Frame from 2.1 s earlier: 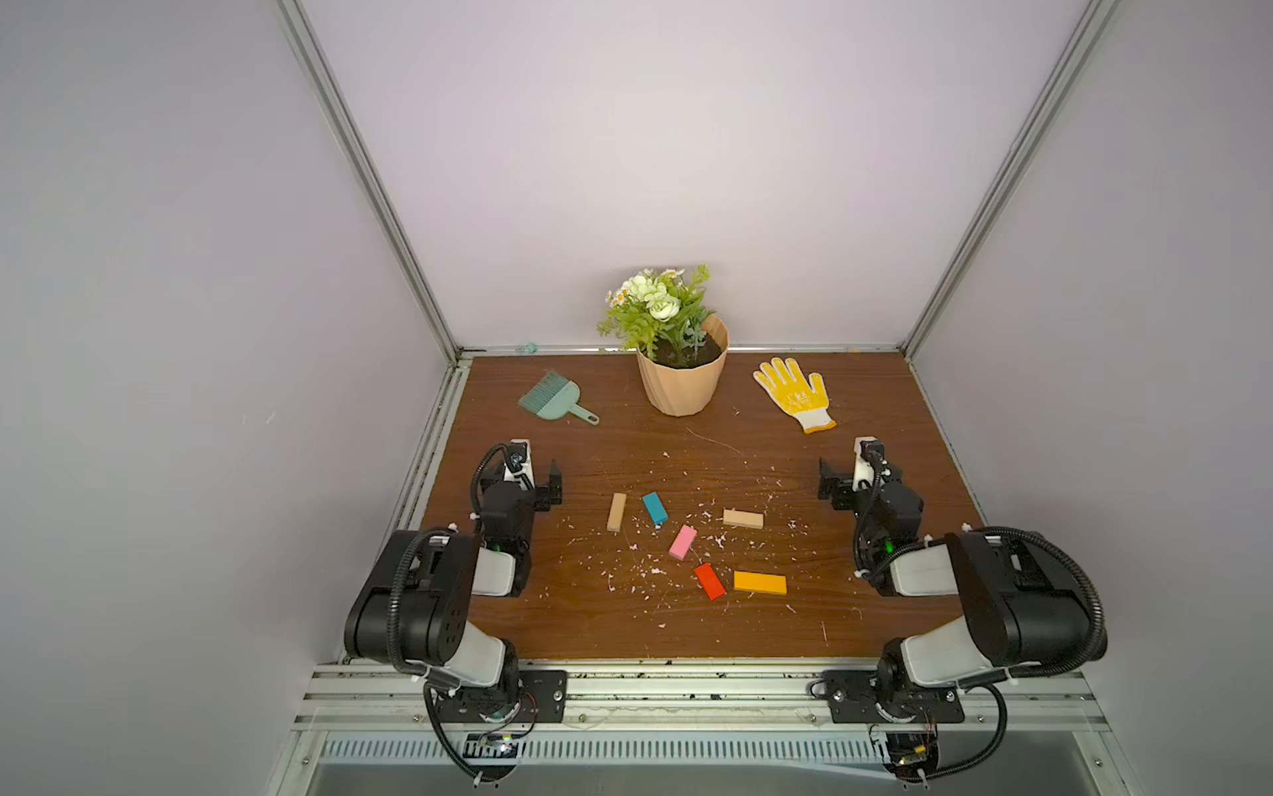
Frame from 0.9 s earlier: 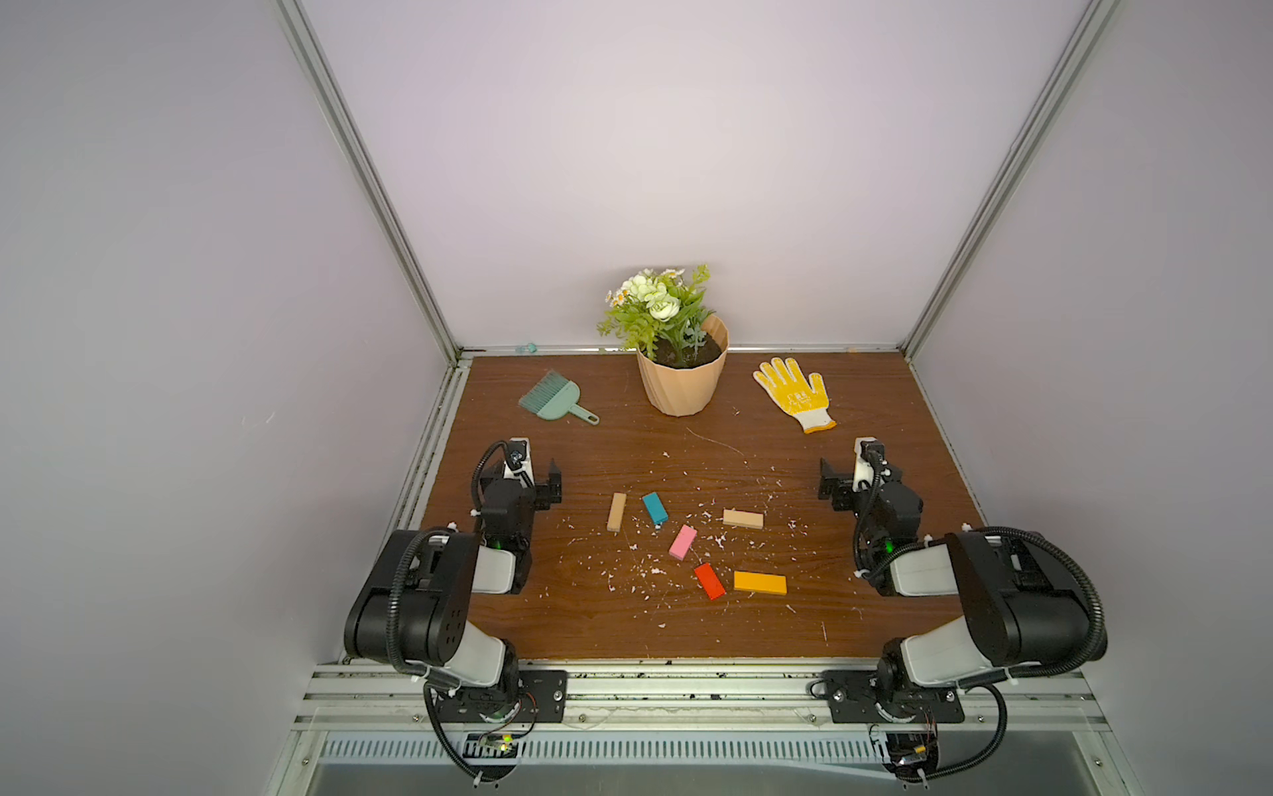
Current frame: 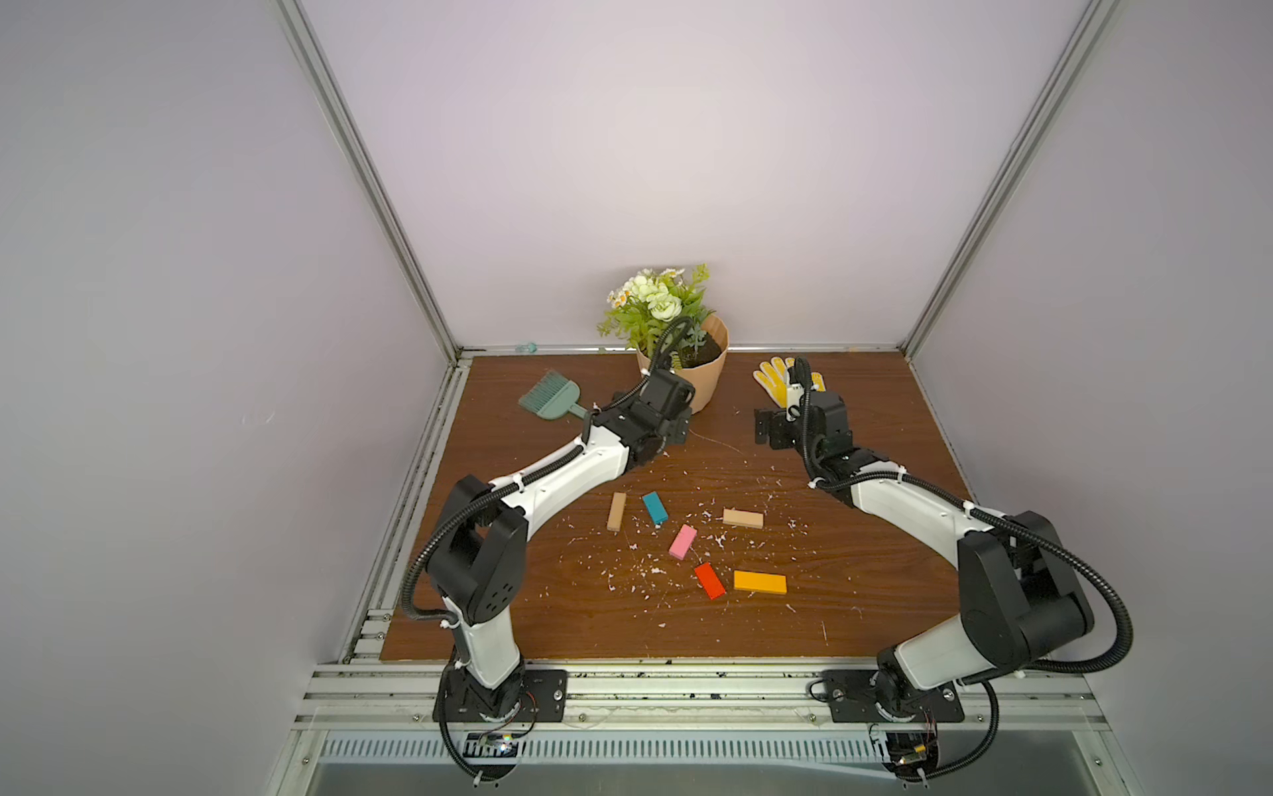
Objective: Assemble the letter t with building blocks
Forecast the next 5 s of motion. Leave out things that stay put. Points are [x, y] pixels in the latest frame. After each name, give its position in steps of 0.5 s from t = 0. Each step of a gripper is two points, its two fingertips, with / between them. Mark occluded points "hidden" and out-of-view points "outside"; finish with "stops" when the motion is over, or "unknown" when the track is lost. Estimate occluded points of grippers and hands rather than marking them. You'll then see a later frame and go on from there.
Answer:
left gripper: [648, 430]/[686, 438] [642, 490]/[680, 494] [636, 517]/[672, 511] [643, 514]/[667, 508] [648, 510]/[667, 506] [656, 500]/[676, 499] [659, 507]/[683, 509] [661, 521]/[691, 526] [662, 534]/[698, 542] [668, 539]/[697, 546] [672, 541]/[697, 546]

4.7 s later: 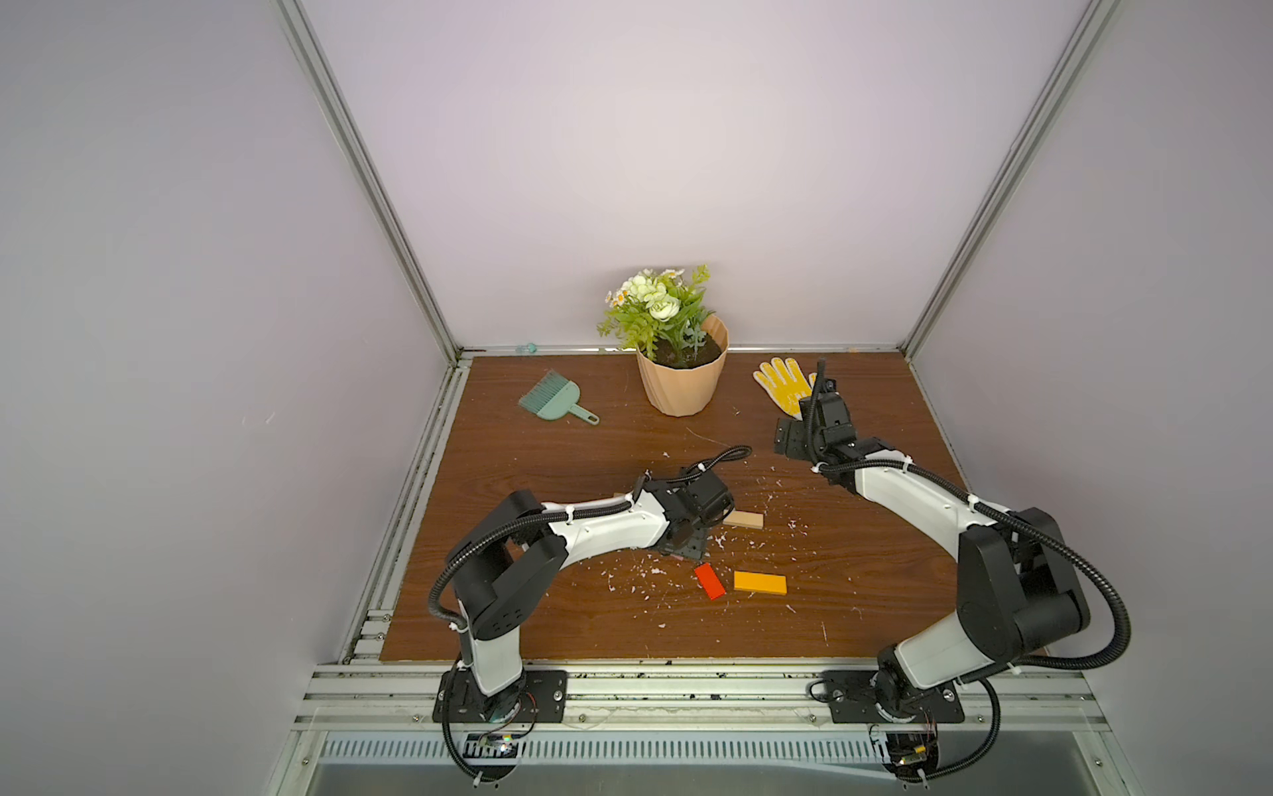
left gripper: [670, 541]/[696, 547] [673, 540]/[698, 544] [676, 538]/[699, 542] [678, 537]/[700, 539] [678, 537]/[700, 539] [677, 536]/[699, 538] [674, 533]/[696, 535] [669, 528]/[691, 529] [666, 524]/[688, 524] [664, 522]/[692, 522] [656, 515]/[691, 517]

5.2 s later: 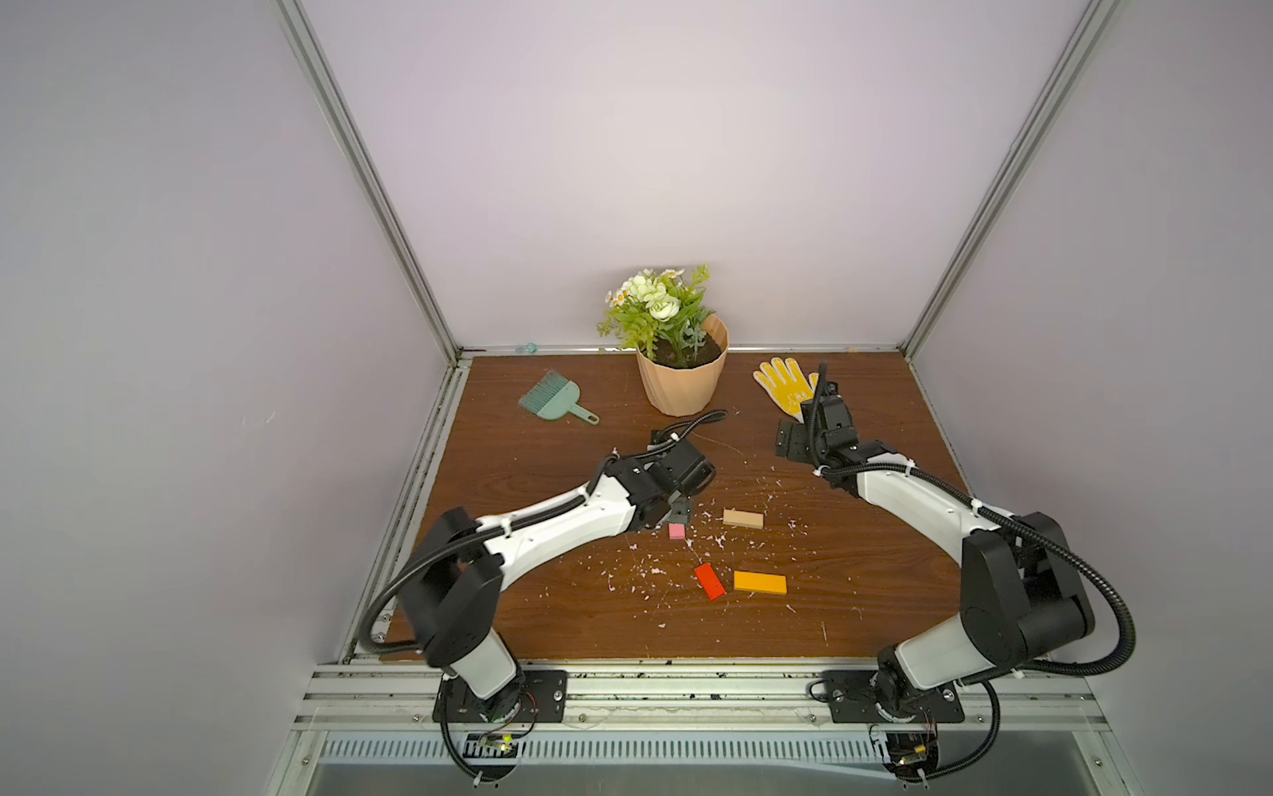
plain wooden block: hidden [617, 511] [617, 511] hidden [615, 509] [613, 503] hidden hidden hidden [643, 505] [644, 505]
left gripper: [652, 511]/[688, 513] [605, 515]/[640, 525] [601, 507]/[636, 517] [599, 509]/[633, 519] [605, 507]/[625, 515] [605, 499]/[623, 509] [623, 494]/[634, 509] [628, 498]/[634, 514] [635, 499]/[638, 516] [639, 498]/[641, 518] [639, 490]/[645, 514]

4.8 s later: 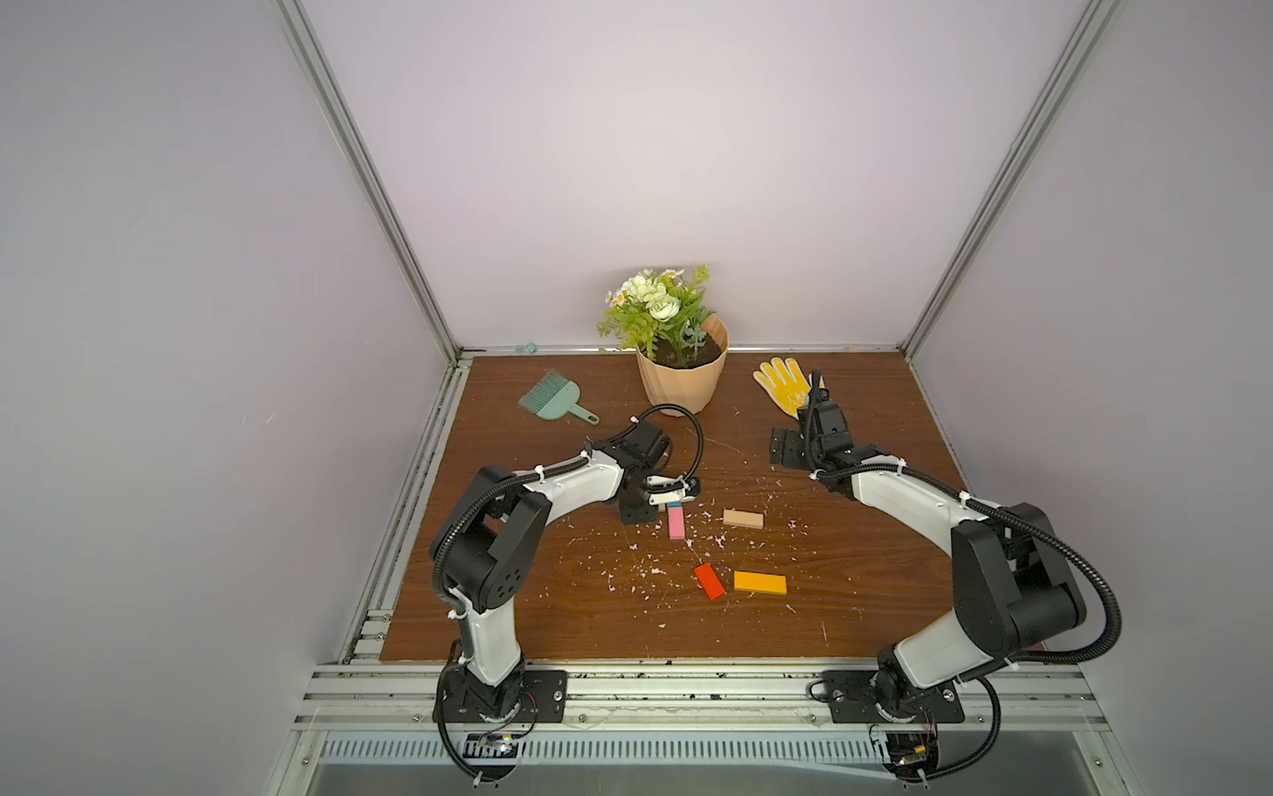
plain wooden block: [742, 519] [742, 519] [742, 519] hidden hidden hidden hidden [728, 486] [721, 486] [711, 495] [706, 501]
left gripper: [639, 496]/[642, 519] [639, 481]/[650, 507] [628, 449]/[633, 480] [611, 423]/[611, 457] [606, 420]/[606, 454] [605, 423]/[605, 457] [605, 425]/[605, 459] [603, 426]/[603, 460] stops
right gripper: [774, 434]/[815, 438] [765, 441]/[807, 442] [744, 472]/[773, 488] [731, 505]/[751, 533] [731, 510]/[749, 538] [736, 510]/[747, 533] [739, 510]/[747, 529] [735, 492]/[740, 509] [728, 480]/[729, 497] [720, 488]/[720, 506] [714, 494]/[714, 511]

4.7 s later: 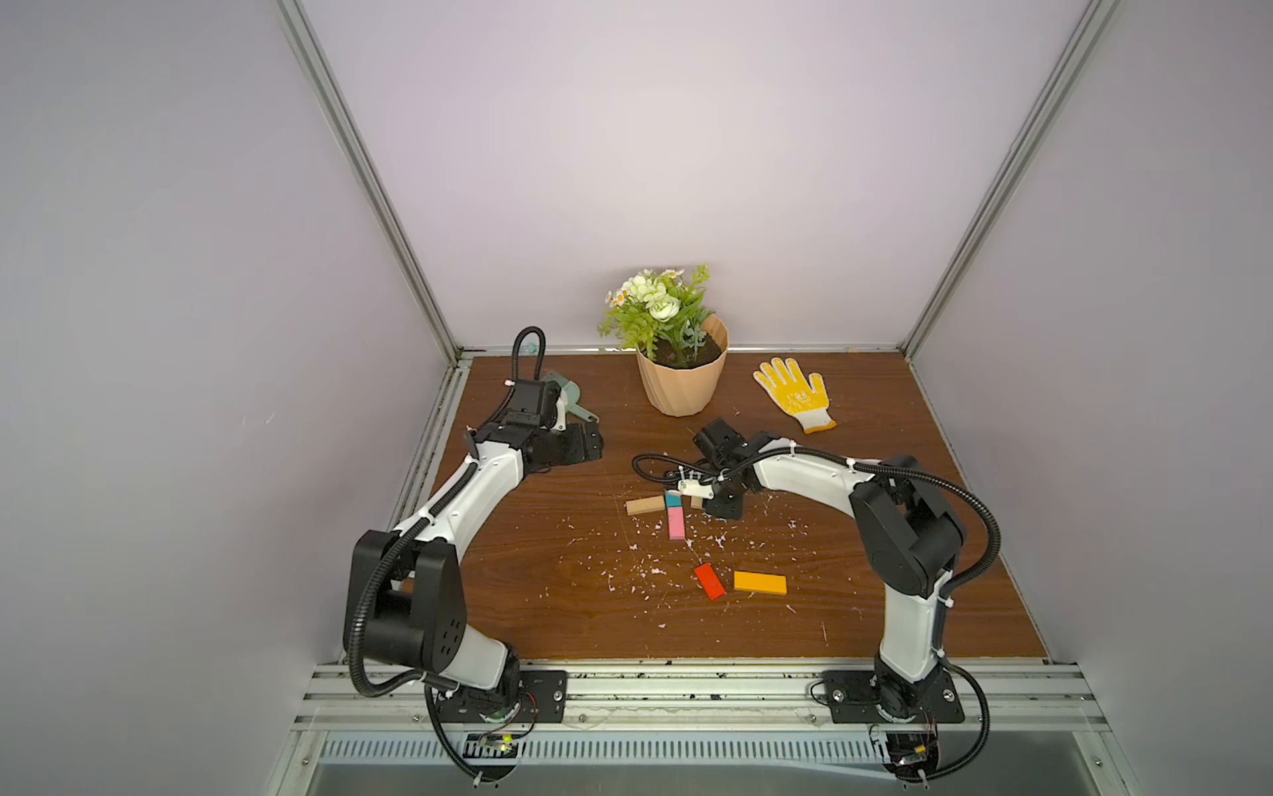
left gripper: [595, 424]/[595, 458] [594, 424]/[594, 458] [593, 424]/[593, 458] [593, 424]/[593, 458] [595, 426]/[595, 460] [610, 454]/[617, 482] [662, 555]/[699, 558] [692, 585]/[734, 580] [692, 591]/[729, 579] [698, 586]/[720, 579] [683, 579]/[705, 574]
right gripper: [716, 494]/[716, 511] [713, 494]/[713, 511] [710, 494]/[710, 511] [708, 493]/[708, 512] [710, 475]/[715, 501] [729, 440]/[750, 462] [792, 419]/[831, 424] [801, 425]/[841, 433] stops

